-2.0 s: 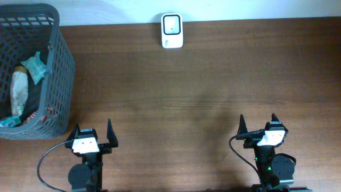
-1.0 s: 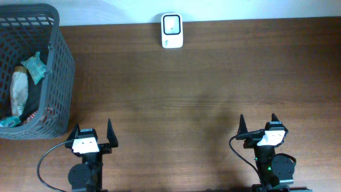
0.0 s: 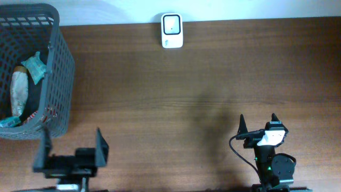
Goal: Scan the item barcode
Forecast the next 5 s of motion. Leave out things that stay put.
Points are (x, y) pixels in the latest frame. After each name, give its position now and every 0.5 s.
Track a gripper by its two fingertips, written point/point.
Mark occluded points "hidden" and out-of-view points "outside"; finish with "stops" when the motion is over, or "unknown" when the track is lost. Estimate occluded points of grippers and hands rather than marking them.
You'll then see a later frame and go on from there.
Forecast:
red-orange candy bar: (27, 121) hidden hidden hidden hidden hidden (27, 121) (45, 92) (76, 45) (125, 26) (181, 77)
small teal and white tissue pack: (10, 122) hidden hidden hidden hidden hidden hidden hidden hidden (18, 122) (18, 122)
robot's left gripper: (48, 125)/(96, 126) outside outside (24, 116)/(35, 93) (39, 122)/(47, 102) (40, 117)/(42, 110) (44, 118)/(46, 111) (16, 74)/(16, 74) outside (140, 21)/(140, 21) (179, 80)/(179, 80)

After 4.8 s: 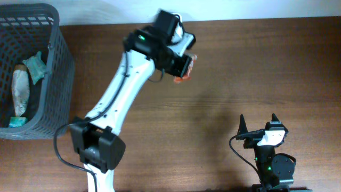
red-orange candy bar: (186, 68) (174, 91) stops
white tube with gold cap: (20, 90) (20, 90) hidden hidden hidden hidden hidden hidden (152, 33) (204, 63) (211, 87)
robot's left gripper: (186, 69)/(186, 69) (174, 88)/(180, 88) (18, 9)/outside (4, 62)/(30, 56) (11, 103)/(33, 98) (17, 106)/(32, 103) (28, 67)/(28, 67) (38, 15)/(38, 15) (179, 36)/(179, 36) (197, 85)/(197, 85) (207, 94)/(218, 91)

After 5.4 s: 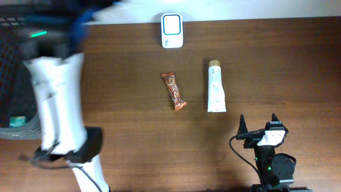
teal soft pouch: hidden hidden (35, 67) (48, 55) (70, 35) (91, 14) (136, 45) (181, 76) (199, 88) stops
robot's left gripper: outside outside/(8, 29) (14, 60)/(34, 53) (37, 73)/(51, 67) (31, 62)/(32, 62) (105, 16)/(107, 15) (200, 79)/(202, 79) (196, 77)/(213, 77) (33, 10)/outside outside/(3, 59) outside/(26, 97)

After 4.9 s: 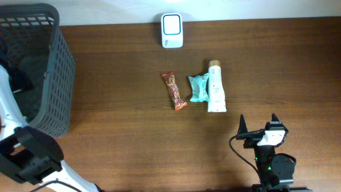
small teal and white tissue pack: (19, 122) hidden hidden hidden hidden (120, 19) (185, 84) (181, 86) stops
robot's left gripper: outside/(25, 91) (14, 123)/(35, 120) (14, 129)/(32, 125) (17, 106)/(17, 106) outside (133, 22)/(133, 22) (191, 82)/(195, 80) (133, 44)/(160, 35) (97, 58)/(123, 44) stops
robot's right gripper: (243, 115)/(271, 114) (243, 115)/(271, 114) (243, 115)/(271, 114) (243, 115)/(271, 114) (243, 115)/(271, 114) (243, 115)/(271, 114) (243, 115)/(271, 114) (243, 115)/(271, 114) (242, 113)/(271, 111) (240, 119)/(275, 102) (217, 71)/(237, 59)

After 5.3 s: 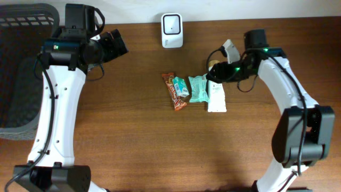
red-orange candy bar: (174, 91) (174, 91) (164, 90) (153, 88) stops
white tube with gold cap: (216, 87) (216, 87) (216, 87) (216, 87) (212, 87) (226, 81) (217, 85) (207, 83) (196, 55) (184, 27) (312, 68)
teal soft pouch: (199, 88) (199, 88) (186, 88) (174, 87) stops
small teal and white tissue pack: (181, 86) (181, 86) (172, 81) (163, 76) stops
robot's right gripper: (207, 78)/(217, 77) (207, 89)/(207, 89) (179, 94)/(179, 94) (222, 77)/(239, 76) (212, 88)/(213, 88) (226, 79)/(226, 79) (190, 74)/(213, 69) (206, 90)/(218, 88) (192, 39)/(192, 38) (188, 25)/(188, 25) (327, 70)/(327, 70)

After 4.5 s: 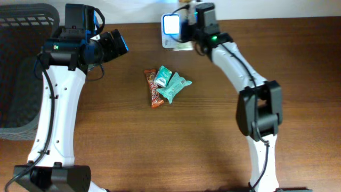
white tube with gold cap: (184, 27) (312, 68) (336, 85) stops
teal soft pouch: (174, 87) (174, 87) (174, 87) (173, 87) (172, 87) (171, 86) (198, 86) (202, 86) (196, 91) (194, 93) (194, 93)
robot's right gripper: (188, 25)/(188, 25) (327, 70)/(327, 70) (303, 40)/(315, 59) (183, 74)/(201, 78) (173, 87)/(185, 93) (172, 85)/(179, 89) (204, 81)/(204, 81) (205, 81)/(205, 81) (182, 89)/(194, 89) (184, 88)/(198, 87) (187, 86)/(200, 85)

